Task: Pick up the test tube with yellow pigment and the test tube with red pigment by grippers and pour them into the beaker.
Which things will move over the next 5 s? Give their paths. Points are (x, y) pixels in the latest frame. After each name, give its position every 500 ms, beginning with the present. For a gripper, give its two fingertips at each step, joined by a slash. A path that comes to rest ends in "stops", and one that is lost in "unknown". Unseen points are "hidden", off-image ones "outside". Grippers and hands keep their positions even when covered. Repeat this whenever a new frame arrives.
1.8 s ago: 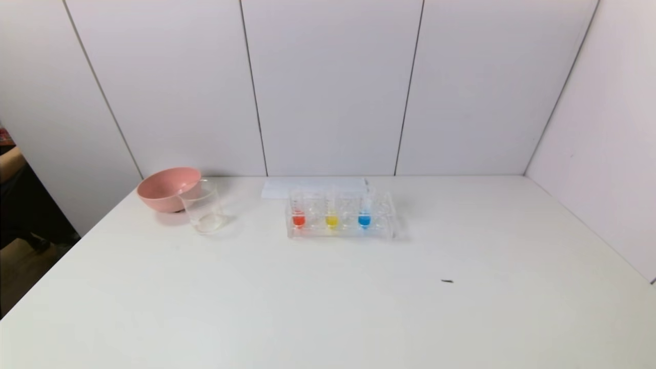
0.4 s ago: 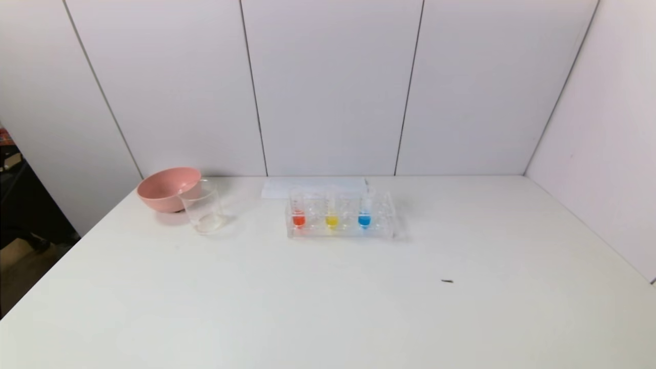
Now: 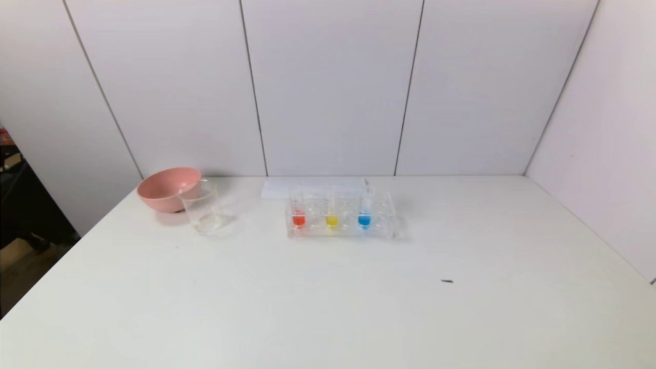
robot's left gripper: outside outside outside outside outside outside outside outside/(54, 188) (56, 148)/(125, 156) (120, 147)/(176, 154) (165, 164)/(212, 172)

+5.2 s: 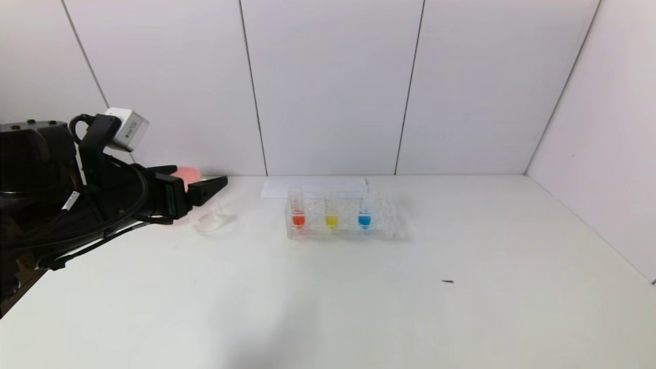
robot's left gripper: (177, 172)/(223, 181) (205, 179)/(248, 190) (228, 185)/(271, 196) (251, 192)/(294, 203) (261, 198)/(303, 209) (266, 198)/(307, 207) (270, 194)/(311, 201) (272, 196)/(312, 203) (275, 197)/(313, 203) (289, 199)/(300, 201) (290, 199)/(299, 201)

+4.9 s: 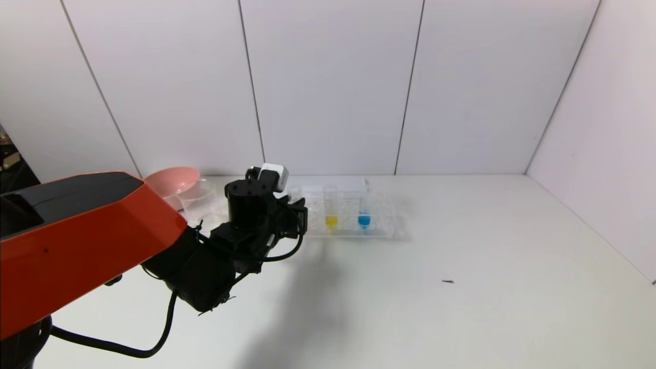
test tube with red pigment: (296, 209) (294, 201) (292, 194) (289, 183) (279, 172) (254, 157) (221, 142) (191, 140) (166, 143) (145, 150) (139, 158)
robot's left gripper: (290, 200)/(299, 201) (290, 197)/(299, 198) (288, 186)/(297, 187) (285, 171)/(295, 173) (278, 163)/(288, 164) (247, 145)/(257, 147) (212, 131)/(223, 132) (182, 128)/(193, 129) (152, 133)/(164, 133) (133, 139)/(144, 139) (129, 148)/(140, 148)

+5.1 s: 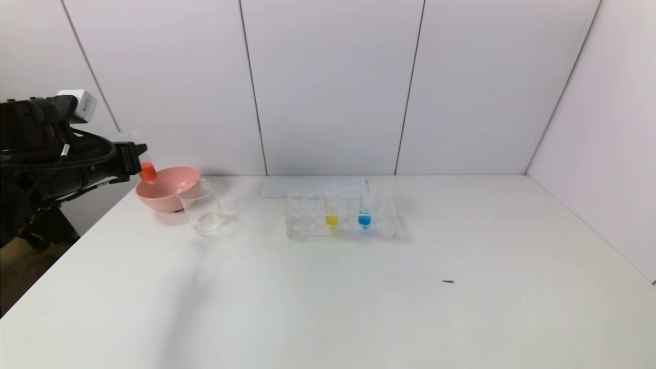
test tube with red pigment: (139, 159) (143, 165) (144, 173) (143, 187) (141, 191) stops
robot's left gripper: (131, 149)/(141, 149) (134, 154)/(145, 154) (137, 163)/(147, 164) (137, 176)/(147, 178) (136, 179)/(145, 182) (136, 181)/(145, 184) (134, 186)/(144, 190) (135, 189)/(144, 193) (137, 188)/(145, 194) (142, 186)/(149, 192) (142, 184)/(149, 190)

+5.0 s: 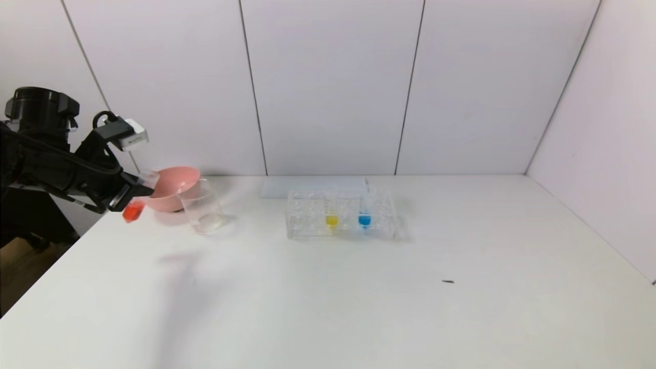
test tube with red pigment: (140, 196) (138, 190) (140, 187) (144, 185) (146, 187) (151, 186) stops
robot's left gripper: (142, 184)/(149, 190) (140, 178)/(147, 184) (141, 177)/(147, 184) (149, 174)/(154, 181) (153, 176)/(157, 183) (157, 175)/(160, 183) (160, 175)/(163, 183) stops

